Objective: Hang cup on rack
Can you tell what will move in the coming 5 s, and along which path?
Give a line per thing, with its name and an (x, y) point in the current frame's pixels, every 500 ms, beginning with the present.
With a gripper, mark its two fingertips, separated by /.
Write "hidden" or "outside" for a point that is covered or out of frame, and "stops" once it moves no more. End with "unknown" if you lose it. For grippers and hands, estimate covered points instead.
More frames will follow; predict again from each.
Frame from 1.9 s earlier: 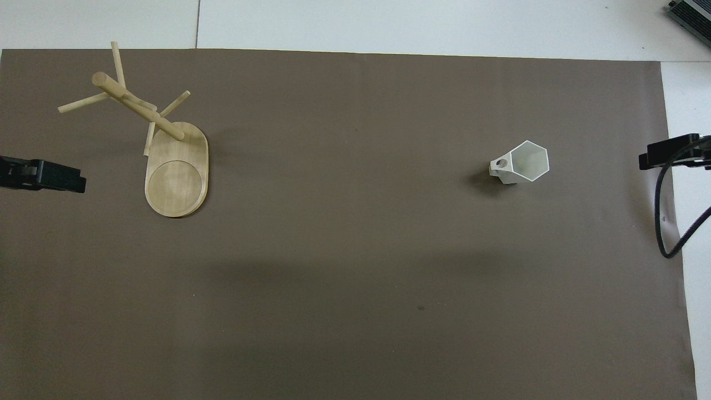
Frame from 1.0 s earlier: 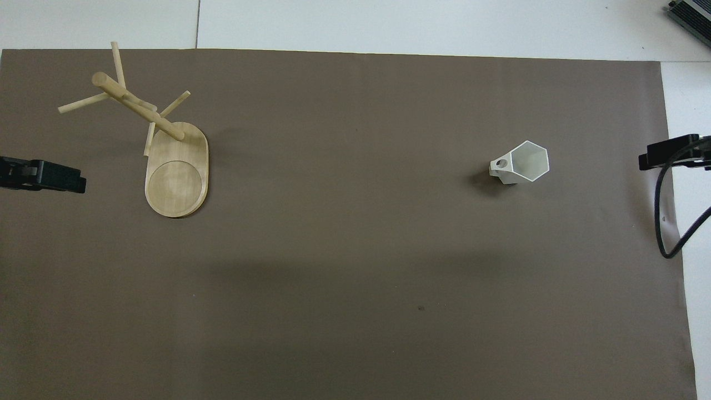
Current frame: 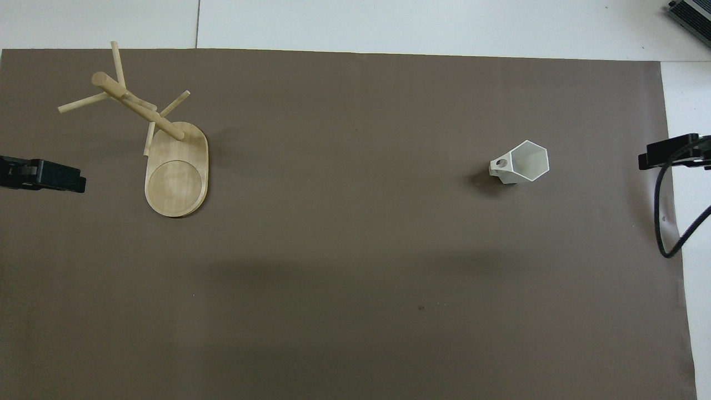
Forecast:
robot's right gripper: (706, 162)/(645, 162) (706, 162)/(645, 162) (705, 163)/(644, 162) (694, 160)/(635, 160) (675, 170)/(619, 170) (655, 173)/(603, 172) (630, 175)/(582, 174) (614, 166)/(568, 166) (598, 160)/(554, 160) (582, 160)/(540, 158) (574, 162)/(533, 159)

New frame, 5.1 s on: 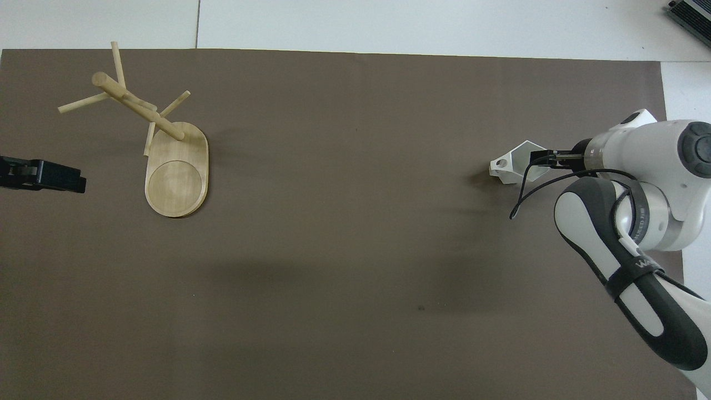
white hexagonal cup: (521, 163) (521, 163) (521, 163) (524, 163) (525, 161) (526, 162) (530, 163) (539, 168) (550, 175) (540, 184) (480, 193)
robot's left gripper: (76, 185)/(14, 182) (76, 185)/(14, 182) (76, 185)/(14, 182) (76, 185)/(14, 182) (76, 185)/(14, 182) (76, 185)/(14, 182) (76, 185)/(14, 182) (76, 187)/(13, 184) (89, 203)/(27, 207) (141, 231)/(85, 252) (170, 217)/(138, 269)
robot's right gripper: (573, 163)/(533, 160) (569, 166)/(531, 162) (558, 166)/(536, 163) (550, 166)/(538, 164) (544, 165)/(543, 165) (544, 166)/(543, 166) (550, 166)/(549, 165) (562, 169)/(560, 169) (579, 173)/(577, 173) (574, 185)/(573, 185) (512, 194)/(510, 194)

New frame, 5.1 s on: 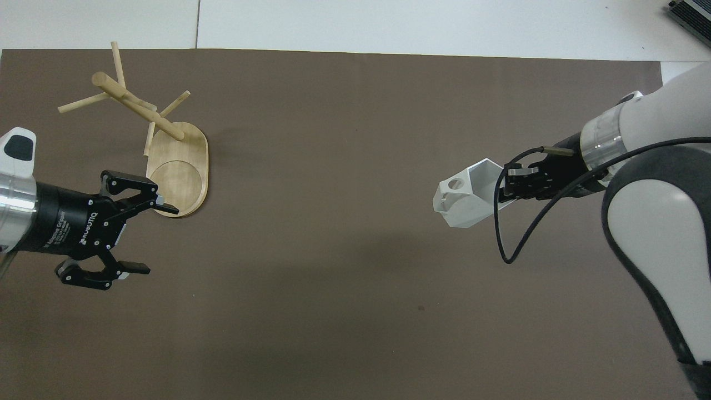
white hexagonal cup: (471, 194) (390, 202) (332, 211) (292, 204) (270, 203) (269, 206) (270, 206) (270, 206) (268, 207) (265, 208) (257, 206)
robot's left gripper: (171, 212)/(144, 267) (198, 164)/(199, 228) (225, 175)/(229, 232) (240, 192)/(241, 247) (219, 188)/(219, 243) (221, 177)/(225, 229) (253, 183)/(255, 237) (258, 189)/(259, 243) (260, 197)/(260, 238) (257, 199)/(256, 240) (244, 198)/(244, 238)
robot's right gripper: (501, 196)/(500, 196) (419, 207)/(417, 206) (365, 218)/(363, 217) (321, 213)/(319, 212) (302, 221)/(300, 220) (302, 221)/(301, 220) (303, 221)/(301, 220) (303, 221)/(301, 220) (302, 221)/(300, 220) (299, 223)/(297, 222) (315, 231)/(287, 211)

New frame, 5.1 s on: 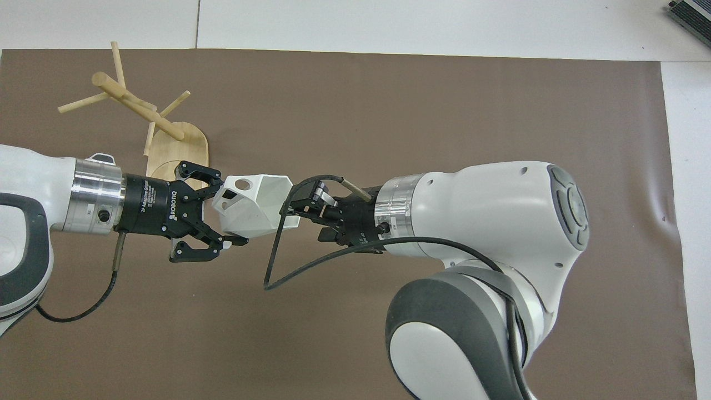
white hexagonal cup: (256, 206) (244, 192) (224, 166) (204, 143) (190, 127) (187, 124) (180, 121) (172, 116) (167, 113) (165, 113) (161, 113)
robot's left gripper: (243, 198)/(244, 238) (227, 189)/(233, 226) (202, 168)/(219, 198) (181, 148)/(204, 173) (171, 140)/(198, 160) (167, 137)/(195, 155) (163, 135)/(192, 152) (158, 133)/(187, 147) (155, 133)/(185, 143) (153, 132)/(184, 142) (138, 125)/(179, 138)
robot's right gripper: (318, 233)/(285, 209) (332, 231)/(288, 206) (361, 212)/(317, 195) (416, 183)/(372, 173) (499, 158)/(456, 157) (559, 150)/(515, 154) (582, 164)/(540, 172) (612, 175)/(566, 186) (635, 179)/(585, 184) (677, 171)/(620, 175) (708, 166)/(647, 162)

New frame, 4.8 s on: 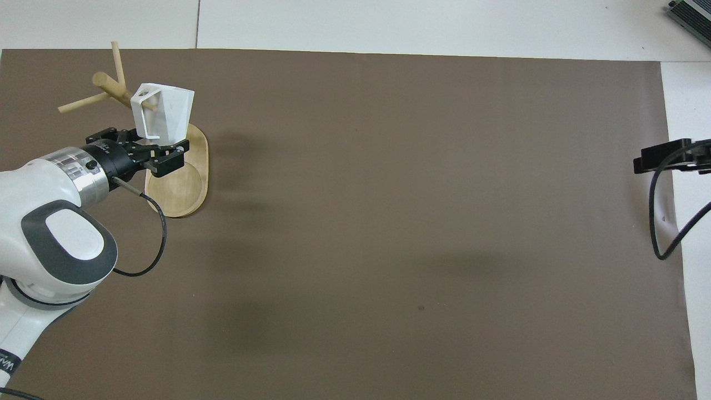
robot's left gripper: (146, 130)/(183, 142) (121, 123)/(163, 138) (90, 124)/(131, 154) (71, 122)/(94, 173) (79, 118)/(73, 172) (77, 142)/(42, 185) (81, 182)/(26, 195) (57, 201)/outside (65, 202)/(0, 200) (63, 198)/outside (64, 194)/outside

